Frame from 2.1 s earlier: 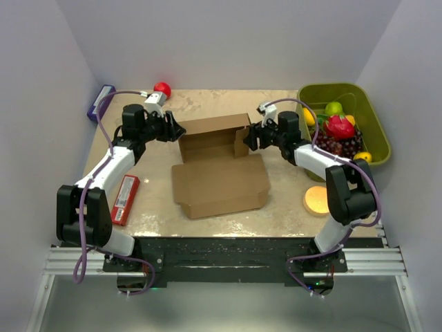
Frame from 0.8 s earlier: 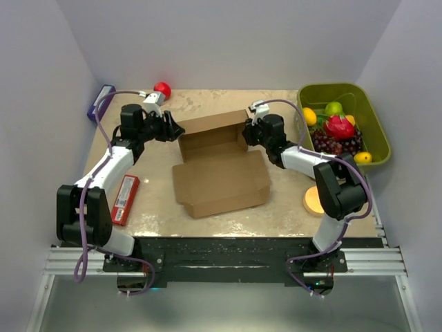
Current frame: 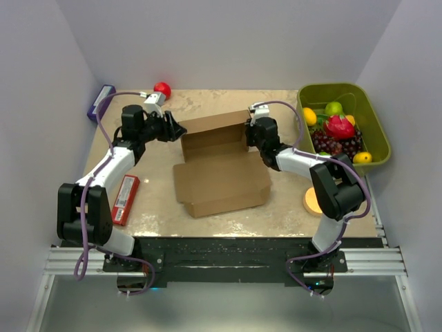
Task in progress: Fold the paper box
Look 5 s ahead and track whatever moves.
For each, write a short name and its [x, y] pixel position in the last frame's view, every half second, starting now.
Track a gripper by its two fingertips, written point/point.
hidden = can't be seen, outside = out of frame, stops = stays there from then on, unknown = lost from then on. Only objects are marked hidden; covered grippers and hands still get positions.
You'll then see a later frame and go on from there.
robot's left gripper: [178, 128]/[185, 130] [178, 128]/[186, 130] [164, 125]/[183, 130] [168, 131]/[187, 138] [174, 137]/[177, 138] [174, 138]/[177, 139] [176, 138]/[179, 139] [168, 135]/[186, 139] [162, 120]/[184, 130] [205, 114]/[222, 132] [210, 115]/[220, 128]
robot's right gripper: [248, 131]/[249, 131] [251, 130]/[252, 130] [249, 133]/[251, 132] [243, 135]/[245, 135] [243, 135]/[245, 135] [245, 134]/[246, 134] [248, 133]/[250, 133] [248, 131]/[249, 131] [233, 141]/[250, 137] [261, 131]/[281, 131] [261, 136]/[281, 134]

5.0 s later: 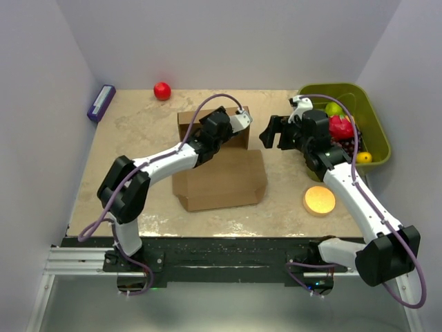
brown cardboard box: [218, 161] [214, 165] [212, 161] [215, 145] [218, 146] [219, 149] [213, 144] [217, 153] [218, 157] [215, 157] [208, 152]
robot's left gripper: [210, 115]/[220, 128] [206, 109]/[207, 111] [173, 120]/[175, 121] [164, 140]/[165, 140] [168, 145]/[169, 146] [163, 143]/[183, 148] [165, 96]/[188, 110] [178, 98]/[194, 114] [193, 107]/[200, 116] [199, 118]/[199, 118] [177, 121]/[177, 121]
robot's right gripper: [261, 136]/[281, 134] [263, 138]/[283, 136] [263, 138]/[282, 137] [258, 154]/[276, 153] [253, 152]/[265, 152] [255, 138]/[255, 138] [247, 130]/[247, 130] [248, 135]/[248, 135] [248, 138]/[248, 137] [248, 138]/[250, 135] [255, 128]/[276, 117]

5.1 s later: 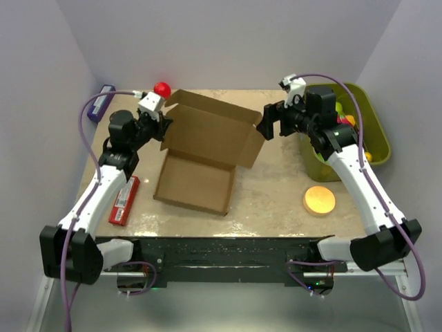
brown cardboard box: [207, 151] [199, 132] [205, 134] [209, 134] [212, 135] [217, 136] [215, 137] [220, 138] stops
round orange sponge: [319, 201] [319, 201] [319, 201] [319, 201] [319, 201] [319, 201] [318, 201] [303, 193] [276, 184] [255, 191] [247, 213]
robot's left gripper: [172, 119]/[172, 119] [156, 117]/[156, 117] [165, 118]/[165, 118] [170, 119]/[170, 119] [174, 120]/[174, 120] [180, 121]/[180, 121] [178, 121]/[178, 121] [184, 123]/[184, 123] stops
robot's right gripper: [258, 127]/[279, 118] [276, 161]/[295, 163] [290, 184]/[312, 190] [294, 180]/[311, 188] [299, 191]/[314, 201] [301, 194]/[313, 203] [309, 200]/[309, 200] [300, 192]/[301, 192] [275, 185]/[275, 185] [264, 159]/[264, 159] [250, 172]/[265, 169]

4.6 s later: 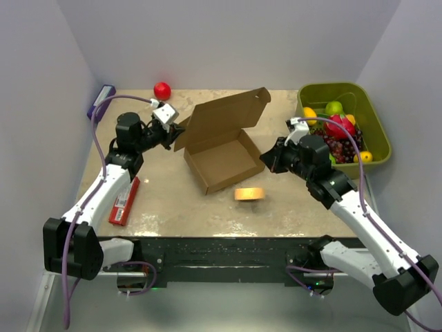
round orange sponge: [249, 194] [247, 215] [247, 215] [246, 213] [246, 194] [238, 162] [229, 163] [223, 168] [220, 169] stops
robot's left gripper: [184, 128]/[184, 128] [183, 126]/[183, 126] [183, 127]/[183, 127] [183, 127]/[183, 127] [184, 128]/[184, 128] [187, 131]/[187, 131] [188, 131]/[188, 131] [183, 133]/[183, 133] [180, 136]/[180, 136] stops
robot's right gripper: [262, 156]/[262, 156] [249, 185]/[267, 181] [253, 213]/[267, 213] [255, 212]/[256, 212] [259, 198]/[259, 198] [244, 156]/[244, 156] [237, 164]/[237, 164] [235, 153]/[252, 154] [253, 124]/[272, 121] [254, 114]/[271, 106] [250, 113]/[256, 108]

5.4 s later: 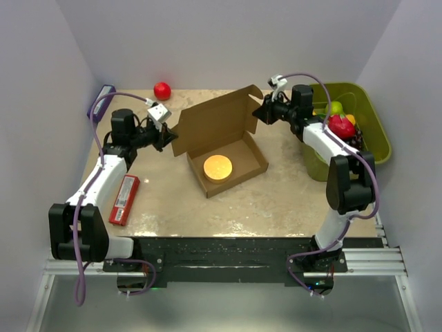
brown cardboard box: [220, 140] [223, 140] [229, 140] [233, 138] [234, 146] [235, 158] [237, 165] stops
robot's left gripper: [177, 135]/[177, 135] [182, 127]/[182, 127] [192, 123]/[192, 123] [198, 119]/[198, 119] [202, 128]/[202, 128] [202, 142]/[202, 142] [202, 151]/[204, 152] [192, 164]/[210, 169] [183, 164]/[204, 172] [179, 127]/[203, 138] [199, 114]/[220, 124]
robot's right gripper: [253, 113]/[253, 113] [258, 123]/[258, 123] [262, 126]/[263, 126] [265, 124]/[266, 124] [268, 132]/[268, 132] [268, 145]/[271, 145] [266, 152]/[278, 155] [264, 156]/[280, 159] [265, 156]/[287, 160] [270, 168]/[293, 169] [256, 129]/[281, 127]

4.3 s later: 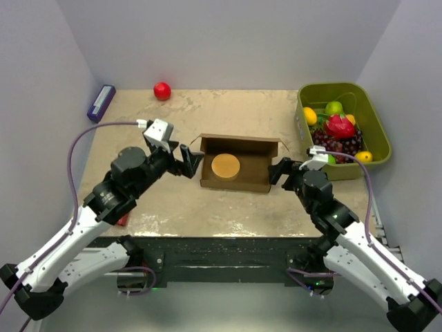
brown cardboard box: [237, 163] [237, 163] [237, 163] [236, 165] [236, 166] [236, 167] [236, 170] [236, 171] [236, 171] [235, 170] [231, 170]
robot's left gripper: [179, 142]/[203, 153] [191, 116]/[212, 126] [212, 118]/[228, 125] [211, 142]/[225, 147] [209, 151]/[222, 156] [208, 163]/[220, 166] [207, 170]/[219, 172] [205, 173]/[217, 175] [202, 171]/[216, 174] [194, 158]/[211, 162] [181, 172]/[199, 174]
robot's right gripper: [269, 166]/[292, 169] [265, 139]/[289, 139] [245, 131]/[267, 131] [244, 144]/[263, 144] [244, 153]/[262, 154] [244, 163]/[261, 165] [245, 171]/[262, 174] [246, 175]/[263, 177] [248, 174]/[266, 177] [255, 163]/[275, 166] [250, 168]/[266, 171]

